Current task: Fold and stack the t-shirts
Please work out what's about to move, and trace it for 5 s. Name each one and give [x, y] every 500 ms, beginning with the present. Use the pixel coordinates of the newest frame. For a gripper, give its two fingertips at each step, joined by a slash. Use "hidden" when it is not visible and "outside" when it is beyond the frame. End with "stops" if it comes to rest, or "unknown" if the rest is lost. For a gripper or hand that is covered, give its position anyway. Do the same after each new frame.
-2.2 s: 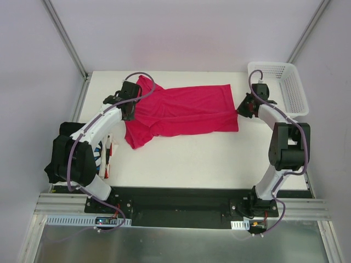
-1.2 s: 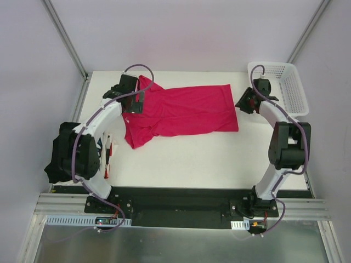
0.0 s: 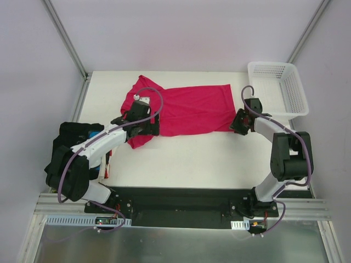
red t-shirt: [176, 111] [176, 111] [176, 111] [177, 112] [184, 115] [189, 117] [189, 117] [190, 118] [192, 119] stops
robot's left gripper: [139, 129]/[157, 130] [140, 125]/[157, 128] [140, 134]/[156, 139] [139, 136]/[154, 141] [139, 134]/[155, 140] [141, 138]/[156, 143] [142, 142]/[148, 143] [145, 139]/[146, 139] [135, 133]/[136, 133] [133, 136]/[134, 136] [127, 135]/[144, 140]
robot's right gripper: [230, 128]/[235, 131] [234, 128]/[238, 131] [234, 128]/[239, 131] [237, 129]/[237, 129] [251, 140]/[251, 140] [252, 140]/[252, 140] [251, 140]/[251, 140] [252, 140]/[252, 140] [256, 143]/[256, 143] [259, 146]/[259, 146] [258, 146]/[259, 147]

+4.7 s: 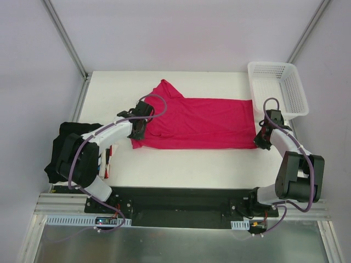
robot's left gripper: [134, 137]/[134, 138] [128, 132]/[145, 137] [132, 116]/[150, 119] [152, 125]/[164, 132] [159, 127]/[167, 135] [160, 132]/[167, 140] [161, 137]/[163, 139] [163, 127]/[165, 129] [165, 123]/[170, 129] [162, 118]/[174, 131] [148, 126]/[161, 137]
robot's right gripper: [259, 146]/[259, 146] [259, 147]/[261, 148] [255, 132]/[257, 134] [250, 129]/[252, 131] stops

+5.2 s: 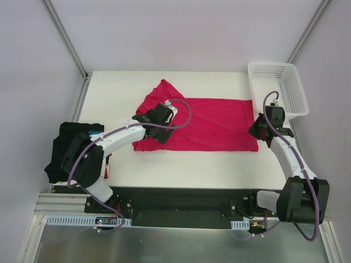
robot's left gripper: [149, 128]/[162, 138] [164, 131]/[166, 133] [162, 127]/[164, 129] [168, 115]/[171, 118] [166, 104]/[175, 112] [145, 68]/[157, 70] [165, 90]/[173, 89] [166, 94]/[174, 92] [162, 97]/[170, 94] [149, 101]/[157, 96] [134, 94]/[143, 88]

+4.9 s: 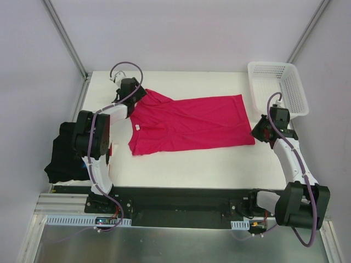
red t-shirt: [189, 123] [189, 123] [189, 123] [187, 124] [183, 127] [176, 133] [174, 137] [176, 137] [178, 137] stops
robot's left gripper: [135, 95]/[143, 90] [158, 98]/[168, 93] [167, 121]/[176, 116] [164, 124]/[173, 118] [153, 128]/[163, 121] [147, 138]/[157, 130] [142, 137]/[154, 130] [141, 114]/[155, 110] [121, 101]/[137, 95] [121, 94]/[136, 89] [137, 99]/[147, 94]
robot's right gripper: [251, 133]/[251, 133] [230, 115]/[231, 116] [225, 107]/[226, 108] [231, 104]/[232, 105] [235, 98]/[237, 99] [235, 103]/[236, 105] [216, 124]/[218, 125] [211, 129]/[213, 130] [217, 131]/[219, 133] [222, 130]/[224, 131] [218, 101]/[220, 102]

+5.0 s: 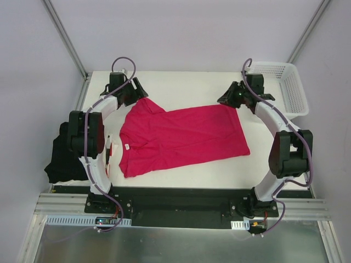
robot's left gripper: [137, 100]/[147, 94] [137, 90]/[148, 85] [134, 83]/[147, 78] [133, 82]/[146, 77] [132, 81]/[145, 76] [132, 81]/[145, 77] [132, 81]/[145, 78] [132, 82]/[145, 79] [134, 88]/[147, 85] [143, 123]/[154, 123] [132, 146]/[147, 142]
robot's right gripper: [217, 101]/[219, 102] [178, 130]/[180, 131] [167, 137]/[169, 138] [159, 139]/[161, 139] [157, 139]/[160, 139] [156, 141]/[158, 142] [157, 141]/[158, 141] [162, 136]/[164, 136] [163, 136]/[166, 136] [173, 116]/[176, 117] [198, 116]/[200, 117]

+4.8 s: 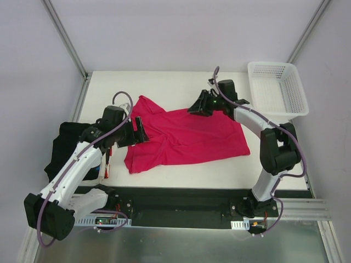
robot's left gripper: [134, 142]/[148, 139] [134, 153]/[148, 149] [138, 160]/[151, 157] [137, 156]/[150, 152] [140, 157]/[145, 155] [141, 159]/[142, 158] [134, 159]/[134, 158] [130, 161]/[136, 158] [132, 103]/[145, 97] [138, 94]/[148, 91] [135, 88]/[144, 84]
robot's right gripper: [188, 111]/[190, 113] [208, 110]/[210, 112] [221, 104]/[223, 107] [229, 104]/[231, 106] [235, 103]/[237, 106] [239, 103]/[241, 105] [239, 104]/[241, 107] [239, 104]/[241, 107] [239, 105]/[241, 107] [238, 111]/[240, 114] [238, 112]/[240, 115]

